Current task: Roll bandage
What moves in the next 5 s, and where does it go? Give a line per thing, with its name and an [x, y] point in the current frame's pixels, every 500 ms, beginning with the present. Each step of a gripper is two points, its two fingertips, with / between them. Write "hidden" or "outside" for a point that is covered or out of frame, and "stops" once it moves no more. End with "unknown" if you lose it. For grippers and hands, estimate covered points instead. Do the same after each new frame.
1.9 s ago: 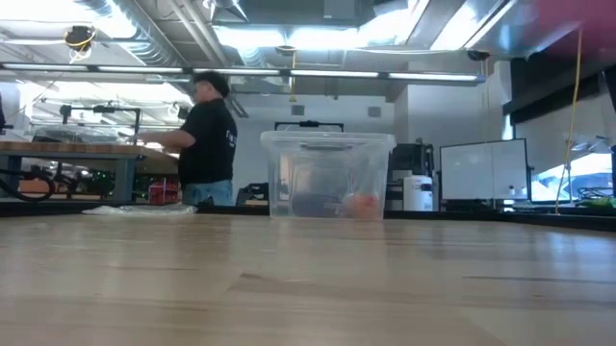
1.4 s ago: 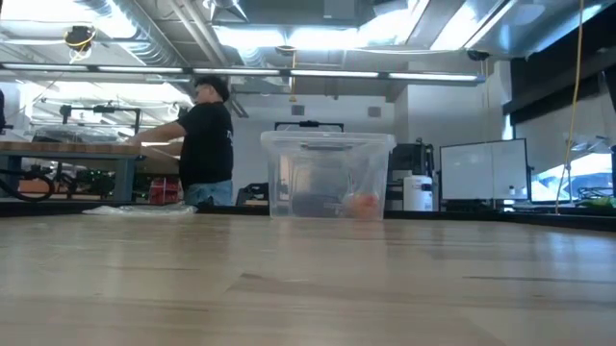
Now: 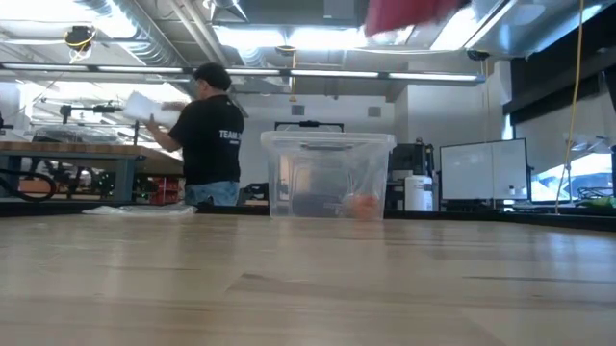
pink bandage: [412, 2] [438, 40] [438, 56] [435, 60] [461, 79] [487, 99] [492, 105] [427, 68] [428, 75] [424, 67] [417, 36]
robot's left gripper: outside outside [389, 42]/[389, 41] [357, 41]/[357, 38] [346, 71]/[346, 68] [322, 107]/[322, 105] outside outside outside outside outside
robot's right gripper: [386, 31]/[386, 31] [404, 89]/[405, 97] [411, 80]/[417, 94] [446, 83]/[446, 103] [490, 23]/[478, 69] [477, 78]/[475, 96] outside/[489, 34] [491, 51]/[477, 62] [459, 34]/[453, 45] [426, 25]/[425, 33] outside

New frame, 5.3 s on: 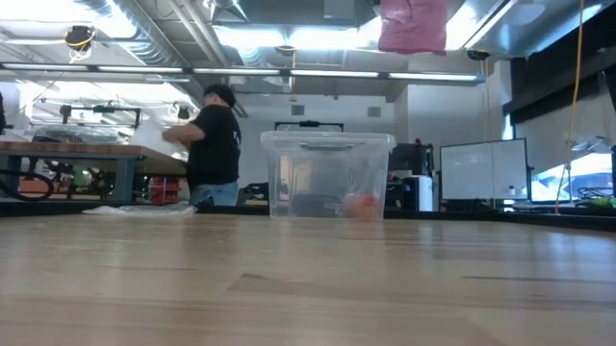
pink bandage: [413, 14] [440, 8] hidden [443, 24] [415, 58] [397, 69] [381, 67] [388, 63] hidden hidden hidden
robot's right gripper: outside outside outside outside [404, 18]/[404, 18] [399, 12]/[397, 19] [384, 38]/[380, 46] [379, 52]/[378, 53] outside outside outside

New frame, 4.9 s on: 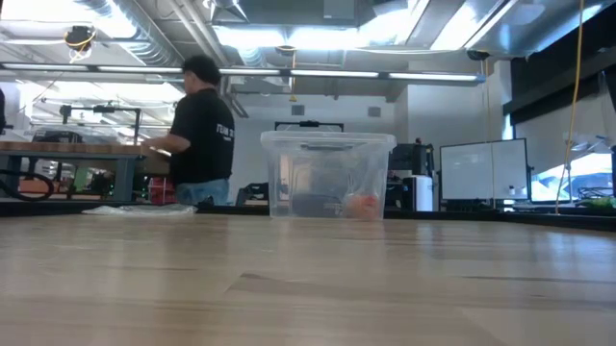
pink bandage: hidden hidden [405, 40] [401, 34] [392, 21] [387, 13] [384, 26] [375, 74] [382, 86] [417, 33] [426, 26]
robot's left gripper: outside outside outside outside outside outside outside [322, 35]/[322, 33] outside outside outside
robot's right gripper: outside outside [381, 48]/[381, 48] [392, 59]/[393, 73] [415, 11]/[414, 41] outside/[403, 5] outside/[404, 2] [414, 23]/[423, 53] outside/[433, 34] outside [445, 16]/[434, 30]

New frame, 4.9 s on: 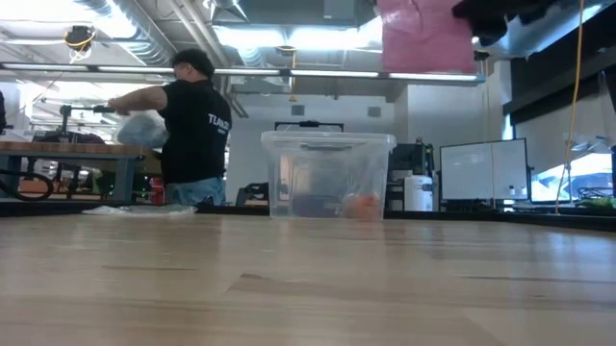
pink bandage: [425, 27] [430, 19] [436, 18] [446, 15] hidden hidden hidden hidden [438, 23] [407, 93] [412, 111]
robot's left gripper: outside outside outside outside outside outside outside outside [402, 14]/[402, 14] [374, 82]/[374, 82] [373, 83]/[374, 83]
robot's right gripper: [453, 10]/[440, 26] [437, 0]/[423, 18] [419, 11]/[418, 12] outside outside outside outside outside [404, 14]/[404, 28] [397, 59]/[393, 81] [381, 20]/[380, 58]

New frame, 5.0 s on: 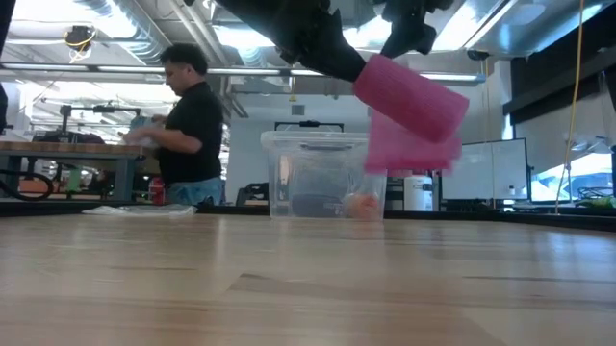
pink bandage: [412, 111] [422, 59] [438, 23] [439, 20] [415, 17] hidden [440, 3] [436, 2] [439, 10] hidden hidden
robot's left gripper: [373, 83]/[374, 83] [378, 39]/[379, 38] outside outside outside outside outside outside [399, 8]/[400, 7] outside outside
robot's right gripper: [381, 20]/[380, 58] outside/[429, 11] [493, 43]/[466, 70] [469, 34]/[447, 59] [434, 9]/[433, 10] outside outside outside outside outside outside

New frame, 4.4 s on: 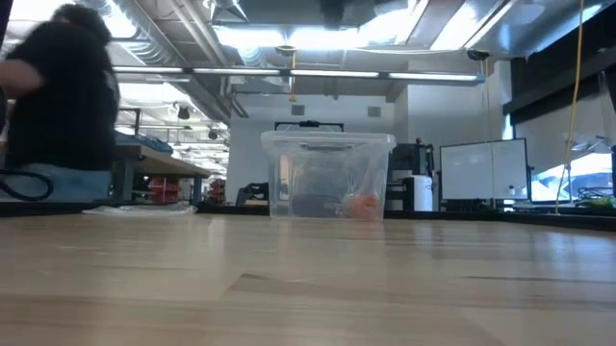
robot's right gripper: outside outside [420, 46]/[419, 46] [425, 21]/[419, 36] [435, 12]/[425, 29] [423, 9]/[412, 27] outside/[421, 2] [425, 1]/[421, 5] [443, 2]/[442, 3] outside outside

